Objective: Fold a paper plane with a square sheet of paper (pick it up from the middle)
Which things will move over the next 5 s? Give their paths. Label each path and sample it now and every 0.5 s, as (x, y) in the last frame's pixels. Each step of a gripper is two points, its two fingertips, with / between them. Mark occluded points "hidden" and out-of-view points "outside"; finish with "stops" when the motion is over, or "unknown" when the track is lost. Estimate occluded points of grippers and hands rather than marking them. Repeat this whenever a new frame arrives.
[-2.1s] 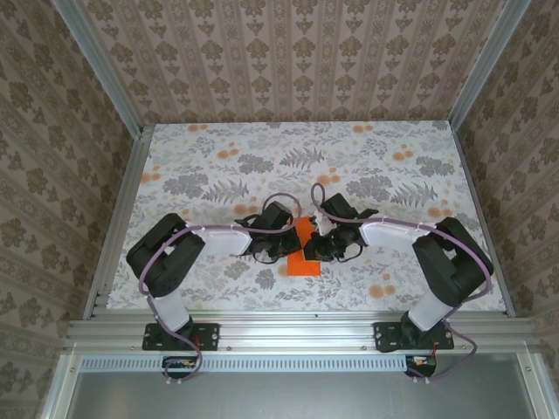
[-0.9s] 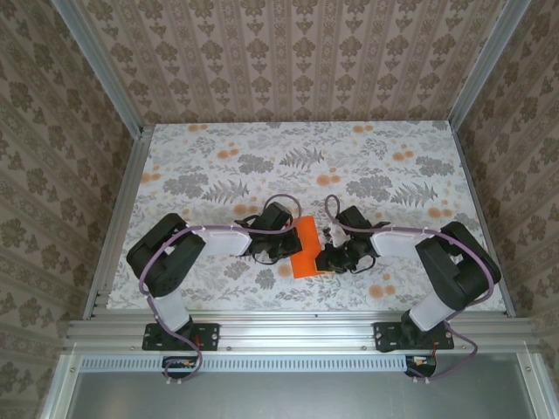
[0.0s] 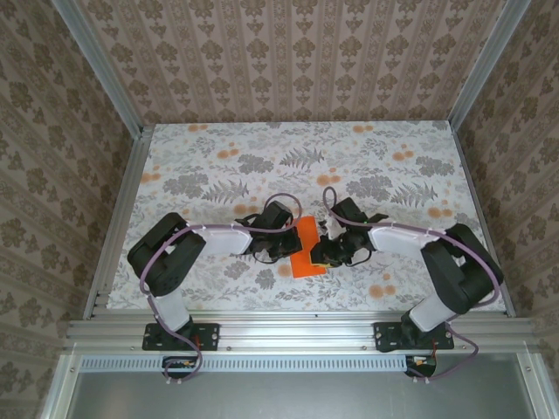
robot's left gripper: (298, 249)/(298, 248) (298, 248)/(299, 248) (299, 248)/(299, 248) (299, 248)/(299, 248) (287, 243)/(288, 243) (274, 235)/(280, 233) (259, 216)/(283, 203) (261, 189)/(285, 173) (254, 190)/(279, 173) (239, 211)/(264, 196) (234, 229)/(259, 215)
robot's right gripper: (311, 263)/(315, 264) (312, 268)/(316, 269) (322, 270)/(325, 271) (314, 267)/(316, 268) (315, 268)/(316, 269) (315, 267)/(317, 267) (313, 252)/(318, 253) (318, 245)/(324, 246) (321, 241)/(326, 243) (319, 251)/(327, 253) (309, 255)/(320, 256)

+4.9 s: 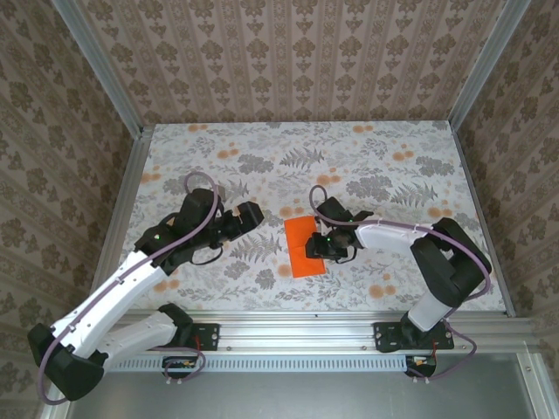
orange paper sheet: (304, 246) (307, 246) (307, 246) (304, 246) (304, 246) (303, 246) (302, 246) (313, 230) (360, 201) (342, 224) (328, 242)
robot's left gripper: (234, 229)/(259, 214) (250, 238)/(274, 228) (265, 245)/(286, 238) (277, 251)/(291, 247) (294, 244)/(297, 243) (297, 245)/(298, 245) (297, 246)/(297, 246) (292, 241)/(295, 239) (247, 237)/(258, 232) (231, 240)/(244, 233) (241, 244)/(255, 238)
robot's right gripper: (309, 255)/(319, 256) (313, 251)/(326, 251) (313, 252)/(324, 253) (309, 252)/(320, 254) (311, 252)/(323, 254) (309, 251)/(320, 254) (307, 253)/(314, 255) (314, 252)/(314, 252) (362, 215)/(363, 215) (318, 250)/(325, 245) (324, 242)/(328, 242)

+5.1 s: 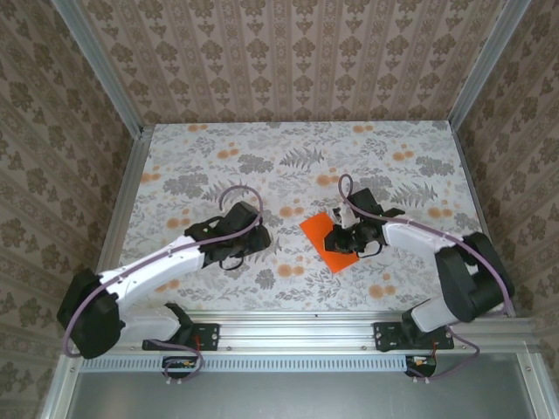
orange paper sheet: (328, 242) (324, 242) (318, 245) stops
robot's left gripper: (249, 243)/(263, 238) (263, 241)/(278, 237) (264, 242)/(279, 238) (294, 241)/(303, 239) (301, 242)/(304, 242) (302, 242)/(305, 242) (303, 242)/(306, 242) (303, 242)/(307, 242) (303, 242)/(308, 242) (301, 241)/(317, 246) (310, 261)/(327, 274)
robot's right gripper: (324, 248)/(325, 249) (319, 257)/(320, 257) (307, 252)/(311, 255) (338, 245)/(347, 247) (331, 258)/(340, 260) (330, 262)/(340, 264) (325, 259)/(333, 262) (326, 249)/(334, 252) (330, 251)/(331, 251) stops

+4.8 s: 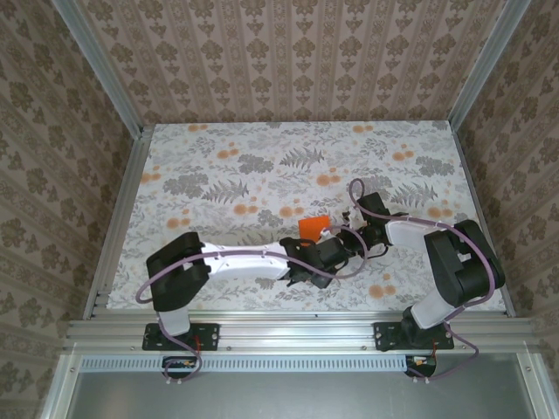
robot's left gripper: (310, 260)/(325, 271) (319, 261)/(336, 275) (321, 260)/(330, 268) (321, 264)/(322, 264) (317, 267)/(317, 267) (317, 266)/(317, 266) (311, 260)/(312, 260) (307, 255)/(307, 255) (311, 250)/(311, 251) stops
robot's right gripper: (329, 251)/(329, 251) (328, 251)/(329, 251) (328, 250)/(328, 251) (326, 248)/(330, 251) (334, 231)/(337, 232) (322, 235)/(323, 235) (324, 236)/(325, 236) (323, 236)/(324, 236) (320, 235)/(322, 235) (319, 234)/(321, 234) (320, 224)/(321, 224)

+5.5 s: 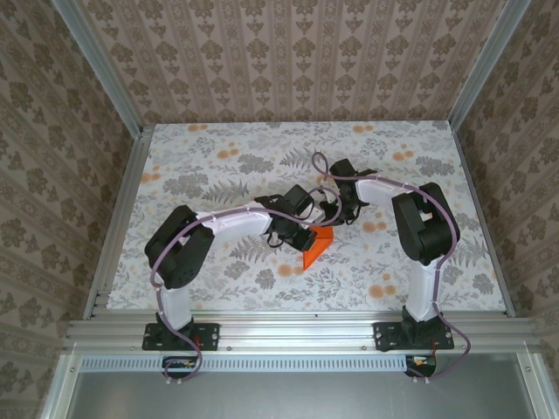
robot's right gripper: (321, 225)/(322, 225) (322, 226)/(322, 225) (321, 226)/(322, 226) (322, 225)/(323, 225) (327, 215)/(331, 215) (333, 232)/(334, 232) (324, 237)/(325, 237) (322, 223)/(323, 223) (326, 223)/(327, 223) (326, 223)/(327, 223) (331, 229)/(332, 229)

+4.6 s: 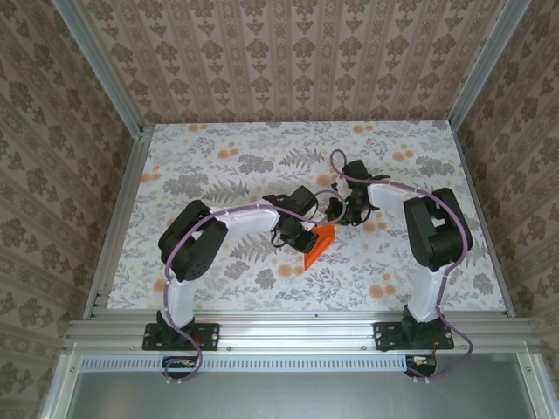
robot's right gripper: (327, 222)/(328, 222) (330, 236)/(331, 236) (325, 239)/(325, 239) (325, 241)/(326, 241) (329, 236)/(329, 236) (329, 237)/(329, 237) (326, 240)/(326, 240) (324, 246)/(324, 246) (322, 245)/(323, 245) (320, 250)/(320, 250) (318, 249)/(319, 249)

